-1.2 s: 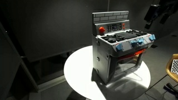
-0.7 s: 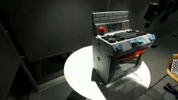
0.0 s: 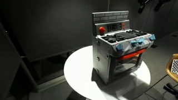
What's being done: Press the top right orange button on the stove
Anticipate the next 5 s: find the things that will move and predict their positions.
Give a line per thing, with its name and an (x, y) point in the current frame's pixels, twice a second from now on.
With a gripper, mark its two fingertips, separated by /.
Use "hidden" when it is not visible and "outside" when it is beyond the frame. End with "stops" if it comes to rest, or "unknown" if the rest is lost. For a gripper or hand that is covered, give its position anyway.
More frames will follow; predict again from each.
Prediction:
black robot gripper: (139, 13)/(155, 11) (137, 16)/(152, 14) (134, 19)/(148, 17) (130, 22)/(142, 21) (127, 24)/(138, 23) (126, 24)/(137, 24) (125, 25)/(136, 24) (124, 24)/(135, 24) (123, 24)/(134, 24) (126, 23)/(137, 23) (136, 21)/(149, 20)

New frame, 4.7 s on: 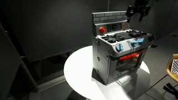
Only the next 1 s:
black robot gripper: (128, 22)/(140, 22) (140, 20)/(154, 19) (150, 19)/(164, 17)

